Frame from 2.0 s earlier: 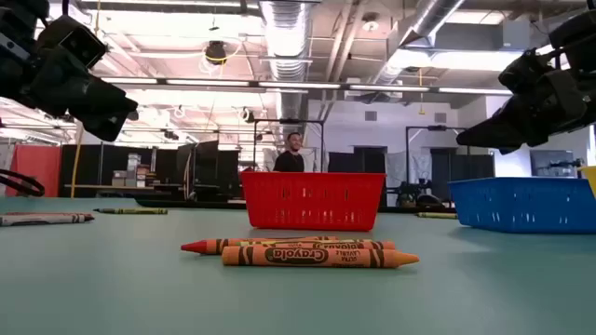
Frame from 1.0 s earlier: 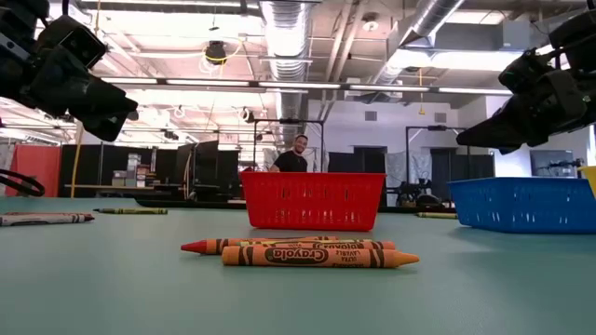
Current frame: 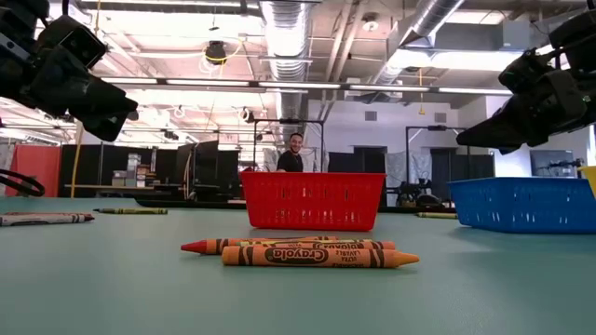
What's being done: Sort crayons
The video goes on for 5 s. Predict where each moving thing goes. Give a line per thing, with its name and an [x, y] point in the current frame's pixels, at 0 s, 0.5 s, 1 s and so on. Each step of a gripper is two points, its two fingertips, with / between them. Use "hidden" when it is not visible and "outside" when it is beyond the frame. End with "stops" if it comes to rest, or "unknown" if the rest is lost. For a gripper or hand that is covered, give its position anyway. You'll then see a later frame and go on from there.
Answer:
orange crayon: [447, 215] [447, 215] [447, 215] [447, 215] [447, 215] [447, 215] [447, 215] [447, 215] [437, 199] [421, 171] [441, 138]
robot's left gripper: [132, 105]/[124, 97] [140, 106]/[134, 96] [163, 99]/[162, 91] [182, 96]/[183, 92] [191, 121]/[192, 120] [192, 128]/[193, 126] [191, 130]/[192, 127] [189, 135]/[190, 133] [188, 139]/[189, 135] [187, 141]/[188, 137] [185, 144]/[186, 141]
robot's right gripper: [458, 142]/[455, 144] [458, 142]/[455, 144] [443, 117]/[445, 118] [424, 127]/[427, 127] [436, 172]/[438, 172] [463, 199]/[466, 198] [471, 214]/[469, 212] [471, 220]/[469, 219] [460, 208]/[460, 208] [443, 169]/[443, 169] [474, 133]/[474, 133]

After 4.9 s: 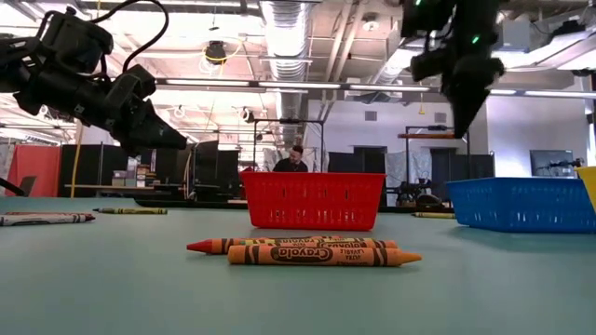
orange crayon: [429, 136] [488, 145] [502, 177] [516, 209] [521, 221] stops
yellow-green wrapped crayon: [130, 211] [130, 211] [130, 211] [130, 211] [130, 211] [130, 211] [130, 211] [134, 211] [136, 211] [145, 206] [159, 196]
robot's left gripper: [186, 143]/[186, 139] [185, 145]/[185, 142] [186, 144]/[186, 141] [185, 146]/[186, 142] [180, 147]/[182, 145] [160, 190]/[162, 191] [161, 208]/[162, 210] [171, 199]/[172, 201] [161, 202]/[162, 205] [155, 213]/[156, 215] [160, 212]/[160, 212]
robot's right gripper: [460, 137]/[460, 137] [533, 147]/[533, 147] [562, 182]/[562, 182] [576, 175]/[567, 172] [478, 130]/[474, 130] [418, 75]/[413, 78] [417, 76]/[412, 78] [414, 78]/[410, 81] stops

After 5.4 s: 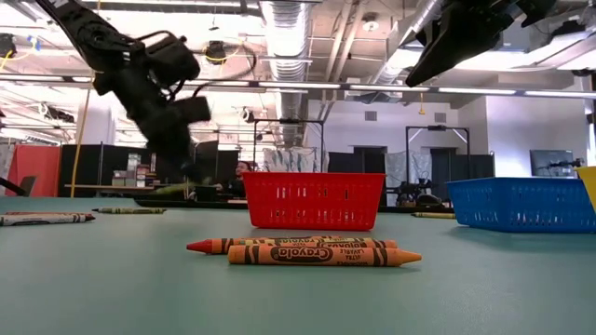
yellow-green wrapped crayon: [170, 189] [239, 110] [287, 117] [315, 159] [320, 190] [316, 199] [312, 211] [310, 218] stops
robot's left gripper: [202, 182]/[202, 181] [263, 86]/[263, 85] [304, 80]/[304, 79] [334, 159]/[333, 159] [331, 173]/[331, 173] [329, 171]/[328, 172] [258, 170]/[255, 175] [188, 145]/[186, 148] [101, 141]/[88, 127] [12, 136]/outside outside
robot's right gripper: [413, 82]/[409, 84] [413, 82]/[409, 84] [412, 81]/[408, 84] [429, 82]/[425, 85] [431, 82]/[427, 85] [431, 82]/[426, 85] [424, 86]/[420, 89] [423, 88]/[420, 90] [398, 83]/[396, 85] [394, 62]/[393, 66] [388, 72]/[385, 76]

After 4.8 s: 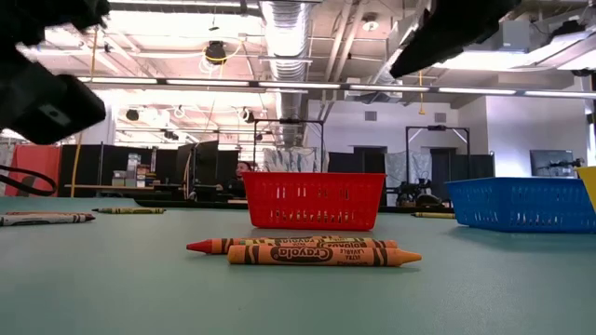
robot's right gripper: [395, 69]/[392, 73] [395, 43]/[389, 51] [394, 37]/[388, 45] [392, 38]/[387, 46] [393, 38]/[387, 46] [395, 39]/[389, 46] [395, 39]/[389, 46] [395, 39]/[388, 47] [392, 29]/[386, 38] [397, 24]/[390, 34] [396, 25]/[390, 34]

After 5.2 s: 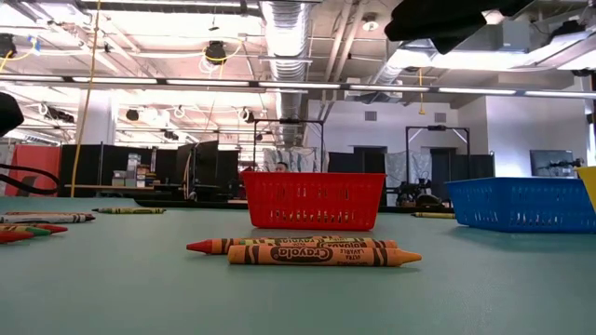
robot's left gripper: outside outside [112, 29]/[110, 27] outside outside outside outside [203, 27]/[187, 7] [207, 37]/[194, 15] [200, 44]/[184, 22] [181, 75]/[159, 56]
robot's right gripper: [396, 25]/[390, 34] [395, 21]/[388, 31] outside outside outside outside outside outside outside outside outside

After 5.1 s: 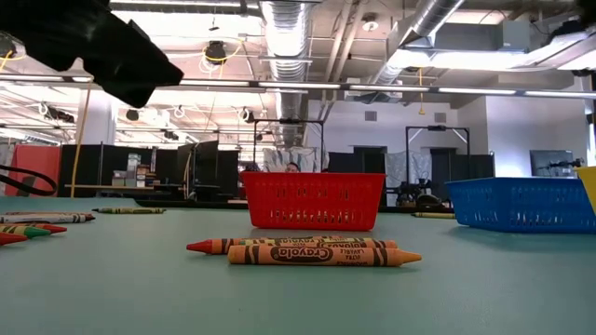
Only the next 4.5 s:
red crayon: [261, 245] [261, 245] [261, 245] [261, 243] [263, 241] [270, 240] [296, 170] [314, 79] [370, 76] [479, 122]
robot's left gripper: [181, 75]/[160, 56] [245, 155]/[229, 157] [240, 211]/[227, 221] [224, 229]/[208, 240] [222, 231]/[206, 243] [226, 255]/[219, 263] [246, 226]/[245, 227] [295, 60]/[295, 59] [341, 87]/[341, 86] [459, 120]/[460, 120]
robot's right gripper: outside/[586, 24] outside outside/[456, 9] [445, 10]/[439, 21] [444, 10]/[439, 20] [442, 2]/[437, 14] outside/[438, 5] outside/[443, 2] [446, 12]/[442, 21] outside

